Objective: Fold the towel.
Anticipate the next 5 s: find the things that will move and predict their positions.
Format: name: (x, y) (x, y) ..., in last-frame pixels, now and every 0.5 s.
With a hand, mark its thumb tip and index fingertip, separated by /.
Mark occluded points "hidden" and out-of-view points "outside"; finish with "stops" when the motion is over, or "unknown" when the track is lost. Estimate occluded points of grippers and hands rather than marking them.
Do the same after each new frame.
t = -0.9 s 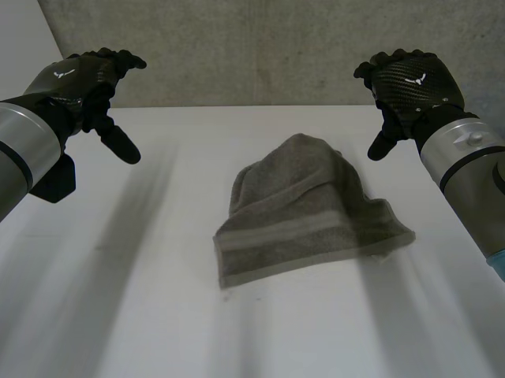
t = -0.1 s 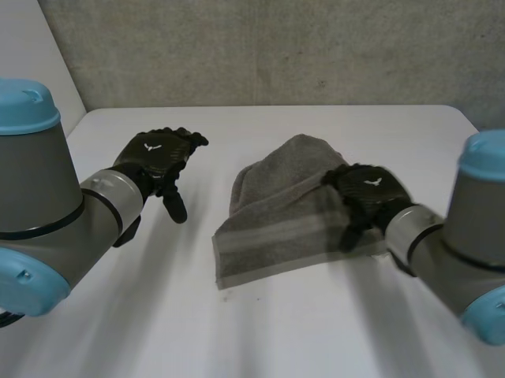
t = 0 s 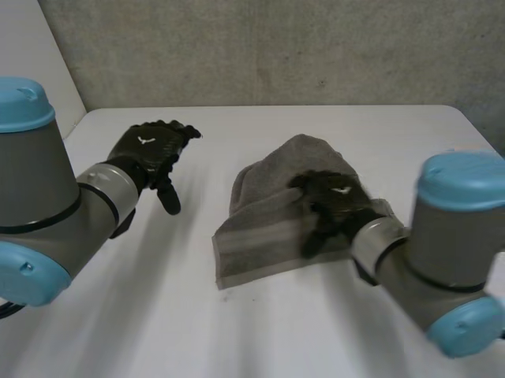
grey towel: (303, 213) (303, 213) (306, 205) (332, 220) (353, 211) (353, 215) (340, 216) (271, 220) (249, 189) (246, 159) (248, 189)
left hand: (174, 210)/(199, 135) (157, 196)/(177, 120) (176, 212)/(195, 143) (248, 220)/(241, 166) (189, 142)/(200, 120) (277, 268)/(287, 232) (282, 239)/(290, 212) (219, 176)/(228, 158) (187, 120)/(194, 103) (175, 144)/(182, 125) (183, 210)/(194, 189)
right hand: (306, 254)/(290, 185) (223, 266)/(211, 217) (282, 186)/(271, 165) (315, 173)/(305, 152) (392, 143)/(383, 124) (389, 149)/(380, 132) (382, 157)/(372, 139) (360, 184)/(346, 163) (357, 137)/(342, 118) (340, 146)/(324, 130) (345, 240)/(315, 203)

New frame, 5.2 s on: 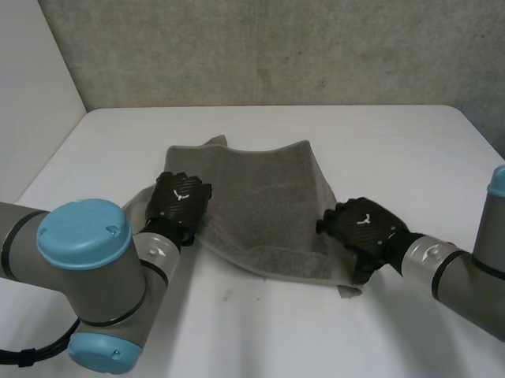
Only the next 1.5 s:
grey towel: (253, 213) (256, 210) (256, 210) (255, 202)
left hand: (193, 234)/(205, 211) (196, 207)/(206, 183) (195, 207)/(204, 184) (195, 218)/(205, 192)
right hand: (357, 281)/(319, 230) (357, 290)/(342, 232) (350, 290)/(339, 245) (358, 250)/(350, 222)

